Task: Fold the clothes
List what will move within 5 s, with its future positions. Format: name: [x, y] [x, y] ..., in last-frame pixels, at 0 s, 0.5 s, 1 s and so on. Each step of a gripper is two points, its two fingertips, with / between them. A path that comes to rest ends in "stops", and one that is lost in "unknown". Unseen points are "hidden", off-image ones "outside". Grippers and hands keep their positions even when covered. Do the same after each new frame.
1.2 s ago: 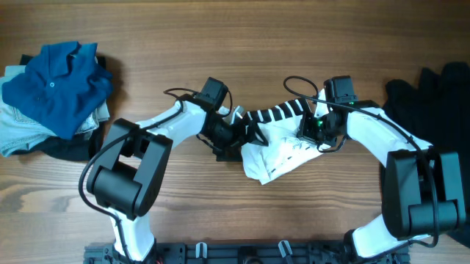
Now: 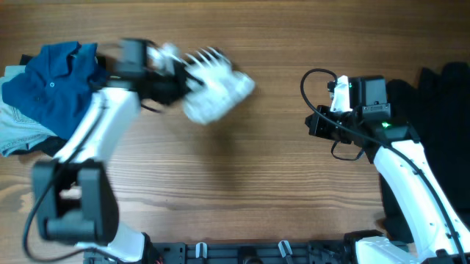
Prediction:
white garment with black stripes: [210, 84] [80, 45] [46, 76] [43, 80] [45, 80] [44, 82] stops
robot's left gripper: [197, 80]/[198, 80] [54, 48]/[54, 47] [43, 112]/[47, 88] [6, 97]/[6, 97] [56, 99]/[56, 99] [52, 92]/[64, 83] [98, 127]/[144, 131] stops
robot's right gripper: [307, 121]/[307, 121] [305, 122]/[305, 123] [304, 123]/[305, 123] [304, 114]/[304, 114] [304, 113]/[304, 113] [310, 103]/[311, 103] [334, 134]/[378, 114] [336, 134]/[381, 116] [327, 129]/[373, 116] [323, 138]/[364, 129] [321, 141]/[360, 132]

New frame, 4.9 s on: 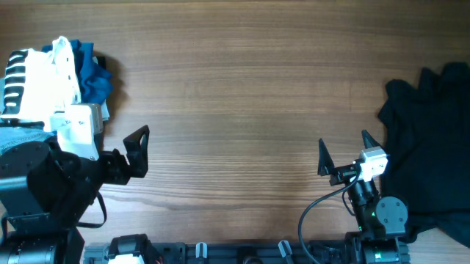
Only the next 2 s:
robot's left gripper: [96, 129]/[143, 132] [93, 129]/[141, 133] [114, 131]/[157, 140] [130, 141]/[166, 145] [129, 141]/[165, 145]

